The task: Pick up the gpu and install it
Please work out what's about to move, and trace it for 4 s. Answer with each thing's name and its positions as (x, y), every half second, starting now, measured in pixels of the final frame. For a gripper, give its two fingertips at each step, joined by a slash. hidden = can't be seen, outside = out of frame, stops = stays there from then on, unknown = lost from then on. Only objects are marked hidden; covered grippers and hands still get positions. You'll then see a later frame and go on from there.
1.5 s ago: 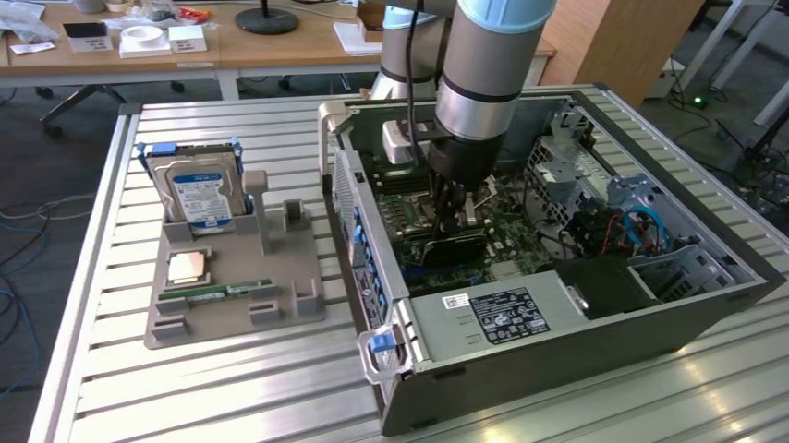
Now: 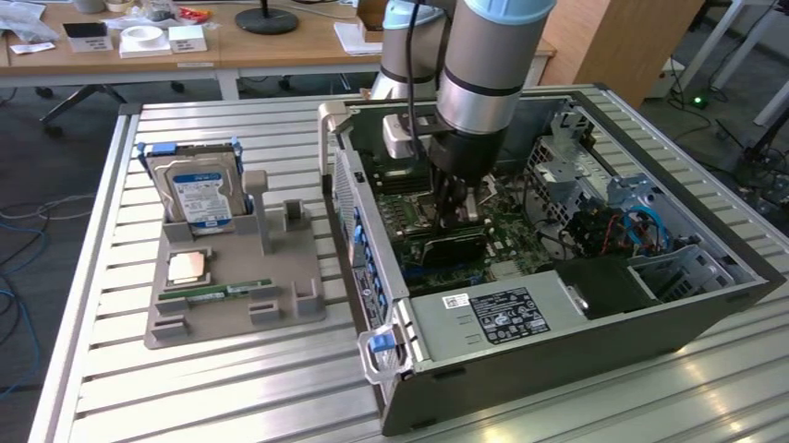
gripper: (439, 228)/(439, 228) (440, 223)/(440, 224) (441, 220)/(441, 221) (442, 220)/(442, 220) (442, 219)/(442, 220) (443, 215)/(444, 215) (445, 209)/(445, 209) (447, 202)/(447, 203) (448, 196)/(448, 197)

